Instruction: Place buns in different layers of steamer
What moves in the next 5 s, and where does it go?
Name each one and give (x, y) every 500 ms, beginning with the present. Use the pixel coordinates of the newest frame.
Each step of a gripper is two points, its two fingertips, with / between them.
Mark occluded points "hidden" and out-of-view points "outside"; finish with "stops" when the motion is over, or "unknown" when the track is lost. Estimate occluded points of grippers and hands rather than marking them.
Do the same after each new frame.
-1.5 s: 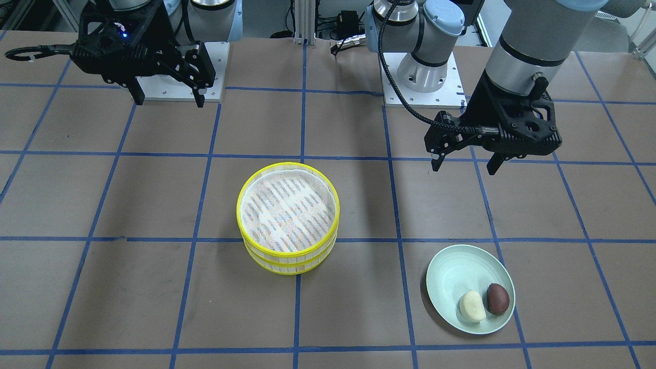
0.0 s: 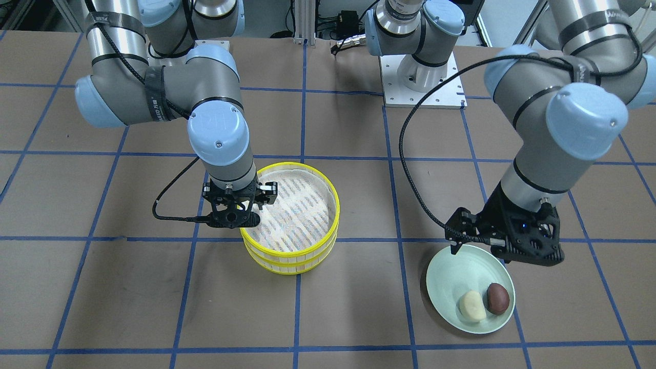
yellow-rimmed steamer layer with white cloth liner: (289, 212) (260, 184) (230, 156) (203, 131) (184, 116) (171, 105) (172, 104) (172, 109) (199, 135) (251, 174) (288, 202)
white bun: (472, 306) (472, 306) (472, 306) (460, 301) (411, 278) (376, 262) hidden (296, 238) hidden hidden hidden
robot's left gripper: (499, 260)/(452, 252) (499, 307)/(456, 296) (485, 313)/(452, 304) (471, 311)/(465, 309) (448, 290)/(443, 289) (354, 250)/(351, 250) (302, 221)/(299, 221) (309, 214)/(282, 214) (326, 217)/(288, 216) (422, 254)/(381, 251) (504, 289)/(459, 278)
robot's right gripper: (262, 204)/(229, 205) (249, 208)/(245, 208) (223, 168)/(219, 168) (135, 120)/(130, 120) (111, 105)/(106, 105) (112, 104)/(107, 104) (114, 103)/(109, 103) (115, 106)/(110, 106) (125, 137)/(120, 137) (198, 180)/(193, 180) (242, 206)/(238, 206)

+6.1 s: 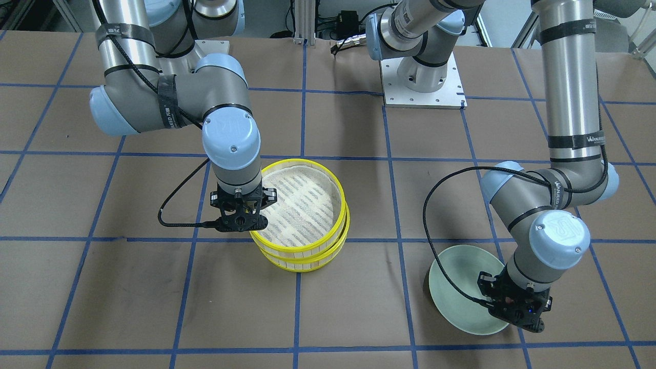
brown bun: hidden hidden hidden (403, 233) (370, 219) (322, 198) (305, 198) (300, 206) (295, 211) stops
robot's left gripper: (508, 313)/(486, 304) (501, 308)/(496, 306) (475, 290)/(471, 290) (426, 259)/(422, 259) (368, 224)/(365, 225) (323, 204)/(320, 205) (320, 194)/(303, 199) (337, 192)/(304, 202) (400, 206)/(360, 210) (478, 203)/(433, 201) (522, 171)/(471, 169)
robot's right gripper: (249, 211)/(245, 211) (253, 204)/(249, 204) (254, 205)/(250, 204) (246, 206)/(242, 206) (248, 206)/(244, 206) (246, 206)/(242, 206) (242, 207)/(238, 207) (239, 208)/(235, 208) (242, 207)/(239, 207) (242, 205)/(239, 205) (248, 204)/(232, 204)

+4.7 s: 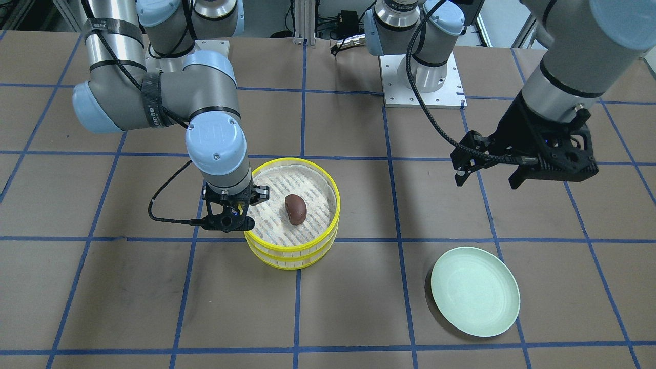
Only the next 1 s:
robot's left gripper: (505, 191)/(456, 188) (523, 165)/(471, 163) (521, 161)/(469, 159)
robot's right gripper: (243, 205)/(239, 205) (251, 199)/(225, 199) (232, 120)/(181, 117)

